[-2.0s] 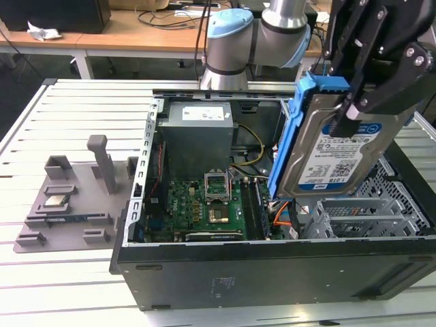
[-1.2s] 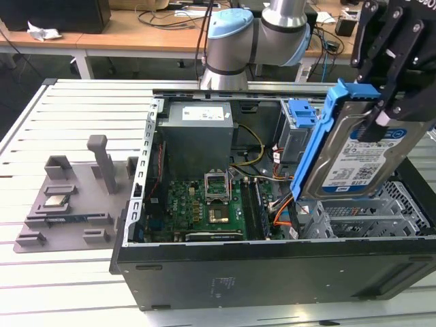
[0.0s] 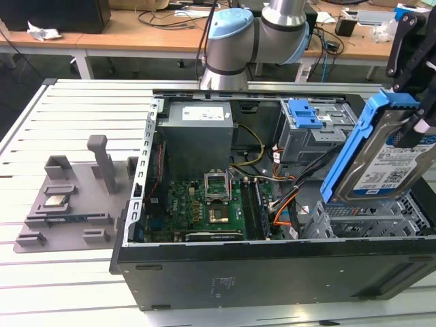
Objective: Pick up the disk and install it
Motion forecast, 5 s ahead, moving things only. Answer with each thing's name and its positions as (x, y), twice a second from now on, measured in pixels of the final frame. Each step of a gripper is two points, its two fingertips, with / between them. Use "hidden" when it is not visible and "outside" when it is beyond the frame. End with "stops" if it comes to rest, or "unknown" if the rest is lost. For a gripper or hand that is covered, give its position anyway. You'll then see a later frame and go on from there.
hard drive in blue caddy: (393, 147) (397, 151) (399, 155) (400, 155) (399, 156) (396, 159) (391, 167) (386, 175) (381, 182) (375, 189) (368, 199)
black two-finger gripper: (405, 147)/(399, 136) (407, 152)/(402, 141) (408, 156)/(403, 145) (409, 157)/(403, 146) (407, 158)/(402, 147) (404, 160)/(399, 149) (398, 168)/(393, 157) (393, 175)/(388, 164) (387, 183)/(383, 171) (382, 189)/(377, 177) (380, 191)/(374, 178)

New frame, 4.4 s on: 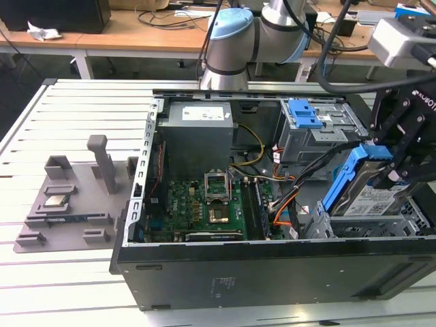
hard drive in blue caddy: (377, 187) (370, 197) (363, 207) (356, 217) (352, 223) stops
black two-finger gripper: (382, 189)/(378, 177) (380, 191)/(374, 178) (378, 192)/(371, 178) (376, 194)/(367, 179) (375, 194)/(365, 179) (375, 190)/(367, 177) (376, 185)/(369, 176) (376, 181)/(371, 174) (377, 177)/(373, 173) (377, 171)/(374, 168) (376, 170)/(373, 167)

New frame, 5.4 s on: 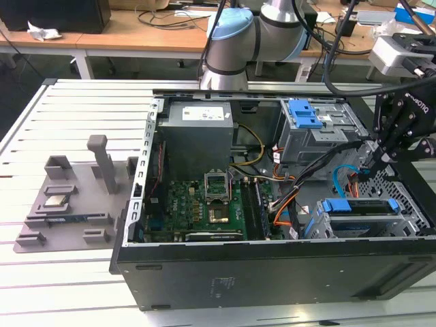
multicoloured SATA power cable: (356, 184) (356, 184) (356, 184) (356, 184) (356, 184) (356, 185) (358, 185) (361, 188) (364, 190) stops
black two-finger gripper: (375, 171)/(372, 168) (374, 174)/(370, 166) (374, 177)/(368, 167) (373, 178)/(368, 169) (372, 179)/(368, 172) (371, 180)/(367, 175) (371, 183)/(369, 179) (375, 189)/(372, 185) (379, 196)/(375, 192) (380, 199)/(376, 195) (379, 201)/(376, 197)

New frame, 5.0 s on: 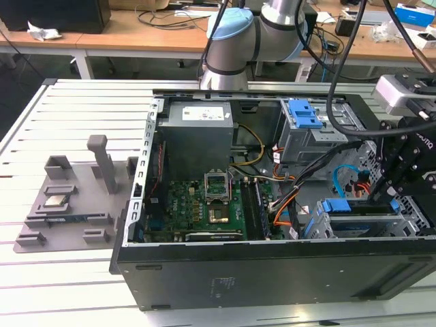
black two-finger gripper: (379, 201)/(376, 197) (378, 202)/(376, 198) (378, 204)/(375, 200) (377, 206)/(374, 202) (381, 196)/(377, 192) (384, 190)/(380, 184) (386, 188)/(380, 180) (388, 187)/(381, 177) (390, 185)/(382, 173) (382, 183)/(374, 170) (367, 181)/(361, 171)

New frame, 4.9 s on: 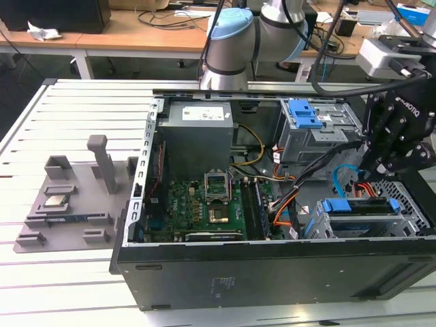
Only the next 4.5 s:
black two-finger gripper: (370, 181)/(363, 170) (357, 182)/(352, 175) (350, 185)/(347, 180) (353, 190)/(350, 185) (355, 195)/(353, 190) (358, 199)/(355, 195) (359, 203)/(357, 199) (359, 204)/(356, 200) (363, 199)/(360, 192) (366, 196)/(362, 187)

